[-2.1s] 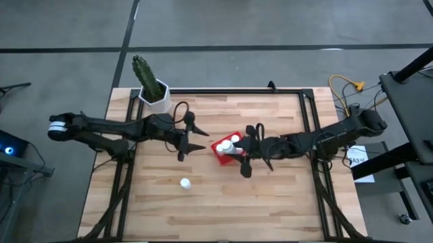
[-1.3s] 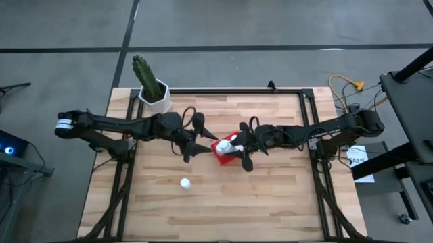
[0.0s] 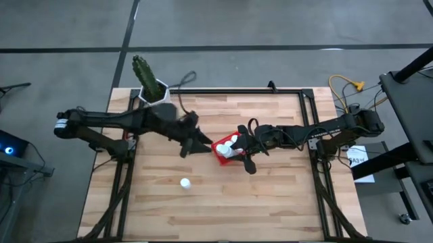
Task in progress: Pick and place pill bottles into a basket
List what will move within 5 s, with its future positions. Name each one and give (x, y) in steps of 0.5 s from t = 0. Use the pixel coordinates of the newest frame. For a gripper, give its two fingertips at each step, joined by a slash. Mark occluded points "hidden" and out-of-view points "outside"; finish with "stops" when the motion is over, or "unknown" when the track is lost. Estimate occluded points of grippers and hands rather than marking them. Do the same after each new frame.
robot's left gripper: (213, 143)/(213, 150) (215, 149)/(214, 157) (218, 147)/(215, 157) (217, 148)/(214, 158) (213, 140)/(212, 153) (220, 140)/(220, 153) (222, 138)/(222, 152) (222, 138)/(222, 153) (224, 138)/(223, 153) (227, 138)/(226, 153) (227, 138)/(227, 153)

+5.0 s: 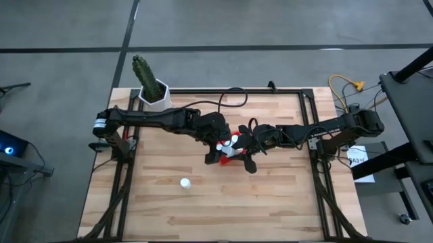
robot's left gripper: (227, 138)/(227, 153) (229, 141)/(228, 155) (229, 142)/(228, 154) (229, 145)/(228, 152) (227, 146)/(227, 153) (224, 145)/(224, 152) (223, 143)/(222, 149) (226, 145)/(225, 151) (228, 146)/(225, 152) stops
robot's right gripper: (228, 157)/(227, 151) (228, 157)/(227, 151) (228, 157)/(227, 151) (228, 158)/(227, 151) (228, 159)/(227, 149) (230, 161)/(228, 149) (240, 152)/(239, 140) (251, 129)/(254, 118) (253, 131)/(255, 120) stops

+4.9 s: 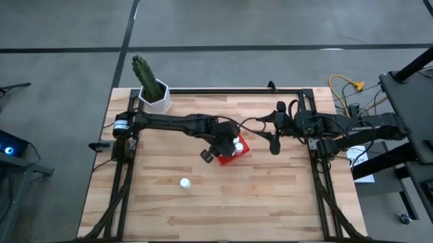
robot's left gripper: (230, 146)/(226, 151) (231, 146)/(226, 151) (233, 146)/(229, 151) (235, 144)/(231, 149) (235, 139)/(230, 144) (234, 139)/(230, 144) (234, 142)/(230, 147) (233, 147)/(229, 151) stops
robot's right gripper: (254, 131)/(256, 121) (254, 131)/(256, 121) (254, 131)/(256, 121) (254, 132)/(256, 122) (255, 130)/(257, 120) (267, 129)/(269, 118) (269, 139)/(270, 129) (275, 151)/(272, 140) stops

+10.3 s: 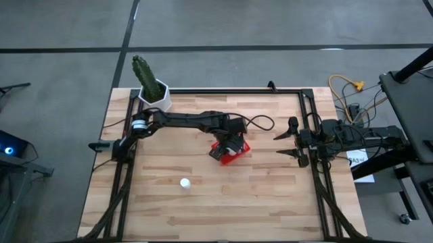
robot's left gripper: (234, 144)/(229, 151) (234, 144)/(229, 150) (233, 145)/(229, 151) (234, 144)/(228, 152) (234, 142)/(228, 153) (229, 136)/(223, 149) (221, 137)/(217, 147) (204, 142)/(201, 152) (193, 151)/(190, 161) (187, 172)/(181, 181) (187, 169)/(184, 179)
robot's right gripper: (276, 151)/(273, 141) (276, 151)/(273, 141) (276, 151)/(273, 141) (276, 151)/(273, 141) (276, 151)/(273, 141) (275, 152)/(272, 141) (266, 151)/(265, 140) (255, 152)/(254, 141) (241, 156)/(240, 146) (229, 171)/(226, 162) (228, 173)/(224, 163)

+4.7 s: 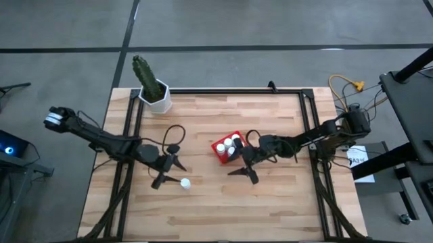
robot's right gripper: (228, 173)/(224, 164) (229, 173)/(225, 163) (229, 173)/(225, 163) (228, 173)/(225, 163) (228, 173)/(225, 163) (228, 173)/(225, 163) (228, 173)/(225, 163) (228, 173)/(225, 163) (228, 173)/(225, 163) (232, 168)/(229, 158) (253, 158)/(252, 148)

